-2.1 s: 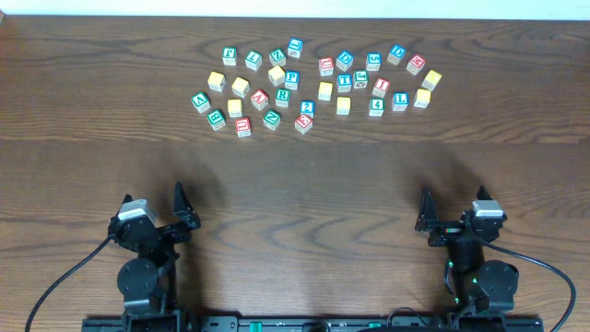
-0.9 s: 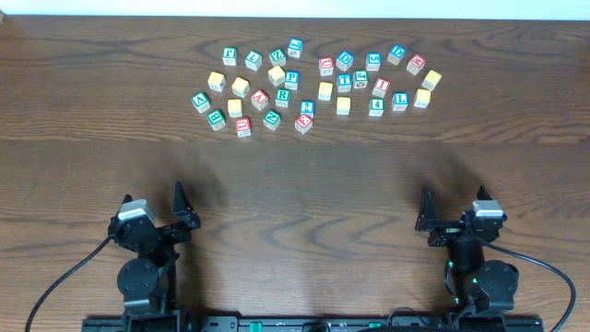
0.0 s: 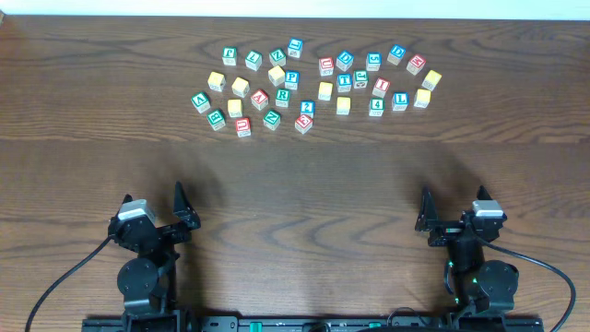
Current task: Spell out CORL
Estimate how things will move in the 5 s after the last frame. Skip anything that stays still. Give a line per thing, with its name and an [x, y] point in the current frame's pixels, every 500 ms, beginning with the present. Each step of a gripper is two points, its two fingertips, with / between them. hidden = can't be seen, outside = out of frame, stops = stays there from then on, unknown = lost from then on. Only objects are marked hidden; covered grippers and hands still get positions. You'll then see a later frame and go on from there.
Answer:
robot's left gripper: [130, 197]/[177, 185] [130, 197]/[177, 185] [130, 197]/[177, 185] [130, 197]/[177, 185] [130, 197]/[177, 185] [131, 199]/[178, 186] [107, 160]/[160, 147] [111, 121]/[165, 111] [117, 119]/[169, 109] stops
robot's right gripper: [428, 188]/[478, 187] [428, 188]/[478, 187] [428, 188]/[478, 187] [428, 188]/[478, 187] [428, 188]/[478, 187] [428, 188]/[478, 187] [428, 188]/[478, 187] [428, 188]/[478, 187] [428, 188]/[478, 187] [433, 182]/[485, 181] [437, 142]/[492, 138]

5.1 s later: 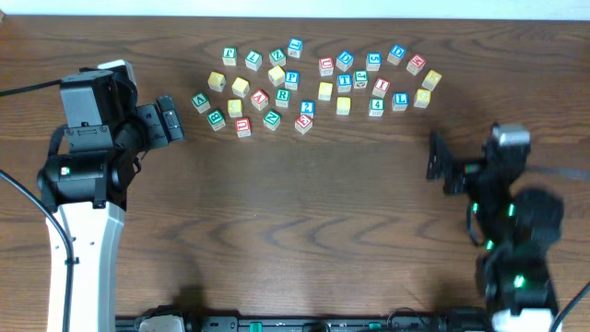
yellow C letter block: [325, 90] [325, 90] [325, 90] [325, 90] [325, 90] [325, 90] hidden [326, 86] [315, 131] [301, 163] [294, 169]
robot's right gripper: [434, 127]/[488, 122] [407, 56]/[453, 48] [358, 35]/[396, 27] [307, 53]/[341, 50] [311, 77]/[334, 79] [312, 82]/[333, 85] [317, 87]/[328, 88] [320, 83]/[329, 83] [312, 120]/[321, 119] [292, 168]/[301, 167] [287, 165]/[302, 165]

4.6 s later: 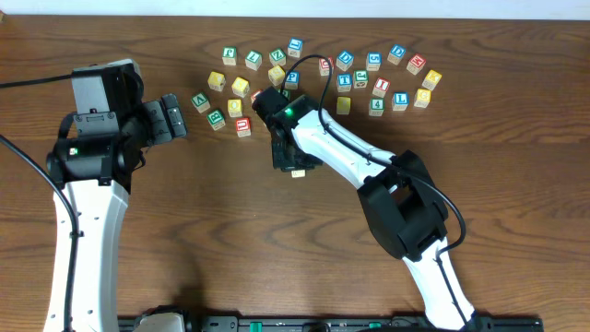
robot's left gripper: [123, 119]/[174, 110] [123, 119]/[174, 110] [123, 119]/[174, 110] [123, 119]/[174, 110] [123, 119]/[174, 110] [123, 116]/[174, 107] [170, 61]/[214, 59] [219, 88]/[248, 86] [222, 100]/[249, 98] [223, 105]/[245, 104] [230, 104]/[239, 103]
robot's right gripper: [293, 166]/[302, 165] [286, 166]/[301, 165] [286, 165]/[298, 164] [283, 161]/[301, 158] [292, 84]/[322, 80] [326, 83]/[361, 80] [367, 74]/[404, 75] [368, 79]/[405, 80] stops

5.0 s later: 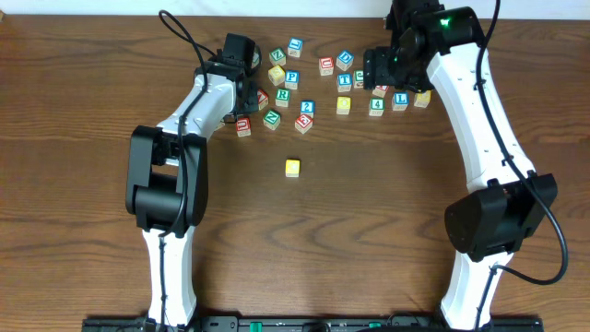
robot's left gripper: [230, 104]/[239, 103] [244, 81]/[255, 81] [315, 151]/[326, 153] [315, 166]/[325, 168] [308, 162]/[318, 163] [305, 161]/[318, 162] [303, 159]/[320, 160] [266, 103]/[289, 103] [218, 96]/[242, 95] stops
robot's right gripper: [368, 80]/[406, 81] [380, 63]/[420, 66] [427, 57]/[467, 66] [427, 60]/[467, 69] [427, 61]/[467, 70] [427, 62]/[467, 71] [427, 63]/[467, 72] [424, 62]/[465, 71] [404, 61]/[445, 67] [383, 62]/[424, 66] [369, 65]/[410, 67]

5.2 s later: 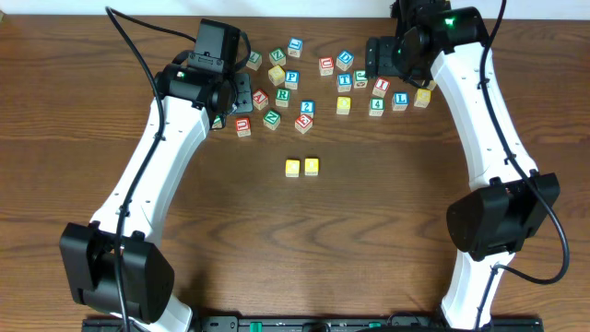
green R letter block: [282, 98] [282, 98] [282, 98] [282, 98] [282, 98] [282, 98] hidden hidden hidden hidden [315, 126]
robot's left gripper: [218, 95]/[241, 94] [222, 93]/[244, 92] [226, 75]/[248, 74] [229, 65]/[251, 64] [244, 64]/[266, 64] [262, 72]/[282, 75] [270, 92]/[289, 95] [273, 90]/[292, 93] [277, 93]/[291, 96] [277, 97]/[286, 99] [288, 95]/[299, 97]
robot's right gripper: [369, 66]/[410, 68] [363, 67]/[404, 69] [360, 69]/[400, 69] [358, 67]/[399, 67] [357, 65]/[399, 66] [360, 71]/[403, 72] [372, 68]/[417, 69] [389, 65]/[434, 69] [389, 66]/[434, 69] [389, 66]/[434, 69] [398, 63]/[443, 68]

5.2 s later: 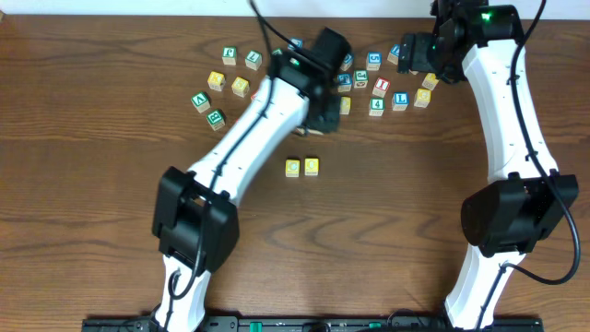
green R letter block: [315, 126] hidden hidden hidden [328, 163] stops
robot's left gripper: [310, 117]/[321, 120] [327, 154]/[337, 156] [324, 156]/[334, 158] [322, 156]/[337, 158] [317, 133]/[336, 135] [226, 84]/[248, 81] [195, 83]/[217, 78] [196, 85]/[217, 81] [196, 90]/[218, 87] stops
robot's right gripper: [404, 62]/[449, 68] [412, 65]/[456, 71] [412, 68]/[456, 74] [412, 68]/[457, 75] [411, 68]/[457, 75] [386, 62]/[430, 66] [347, 70]/[388, 73] [350, 68]/[389, 71] [378, 73]/[416, 78] [387, 87]/[417, 88] [392, 98]/[406, 98]

